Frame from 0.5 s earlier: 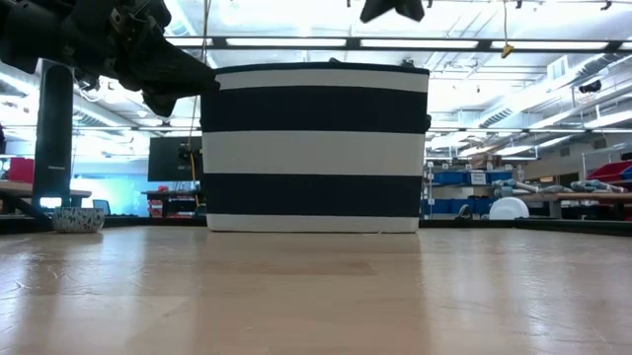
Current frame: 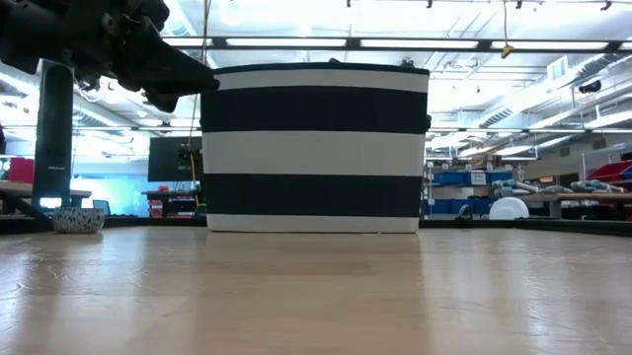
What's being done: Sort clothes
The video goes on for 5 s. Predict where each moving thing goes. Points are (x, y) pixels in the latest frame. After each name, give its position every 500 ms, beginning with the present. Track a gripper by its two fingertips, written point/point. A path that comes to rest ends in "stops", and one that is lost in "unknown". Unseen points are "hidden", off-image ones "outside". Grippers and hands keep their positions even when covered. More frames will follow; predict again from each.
robot's left gripper: (218, 85)/(213, 76) (216, 88)/(209, 80) (216, 105)/(209, 97) (182, 69)/(175, 60) (182, 102)/(175, 95) (166, 86)/(157, 77) (167, 94)/(158, 86) stops
robot's right gripper: outside outside outside/(423, 1) (450, 42)/(450, 43) (461, 75)/(461, 76) (463, 65)/(463, 66) (460, 88)/(460, 89) (478, 111)/(478, 112) (488, 135)/(487, 137) (519, 154)/(519, 155) (521, 157)/(520, 158)

